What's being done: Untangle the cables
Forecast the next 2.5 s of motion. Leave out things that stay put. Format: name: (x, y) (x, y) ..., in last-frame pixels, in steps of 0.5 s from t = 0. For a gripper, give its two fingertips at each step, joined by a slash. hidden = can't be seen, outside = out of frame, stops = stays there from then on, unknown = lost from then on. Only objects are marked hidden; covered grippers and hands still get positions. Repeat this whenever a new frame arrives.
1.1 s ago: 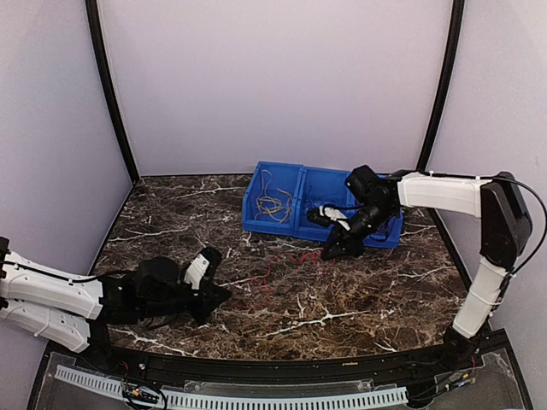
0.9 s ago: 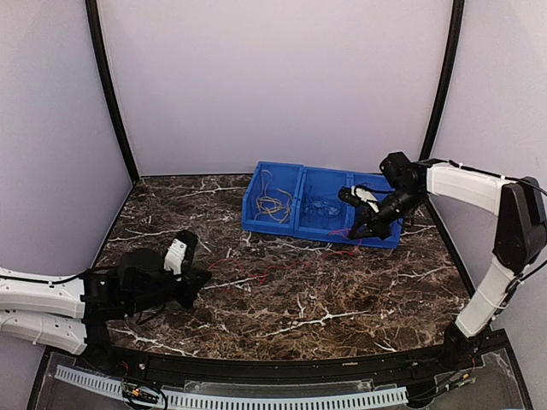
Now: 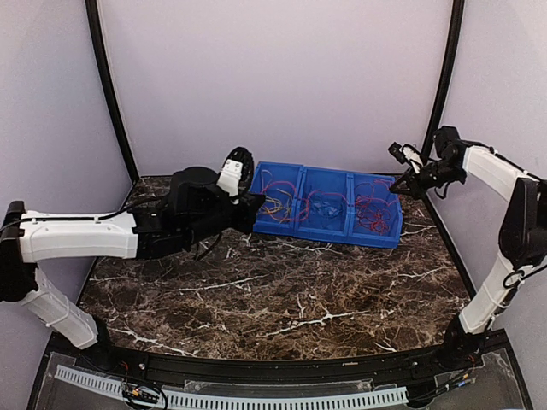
red cable: (327, 198) (362, 190) (372, 201) (372, 212) stops
robot's left gripper: (263, 198)/(264, 198) (346, 168)/(347, 168) (368, 189)/(368, 189) (361, 201)/(372, 204) (342, 181)/(358, 188) (244, 192)/(267, 196)
robot's right gripper: (392, 190)/(392, 189) (382, 182)/(389, 178) (409, 177)/(421, 172) (405, 184)/(415, 180) (407, 179)/(427, 170) (421, 150)/(446, 146)

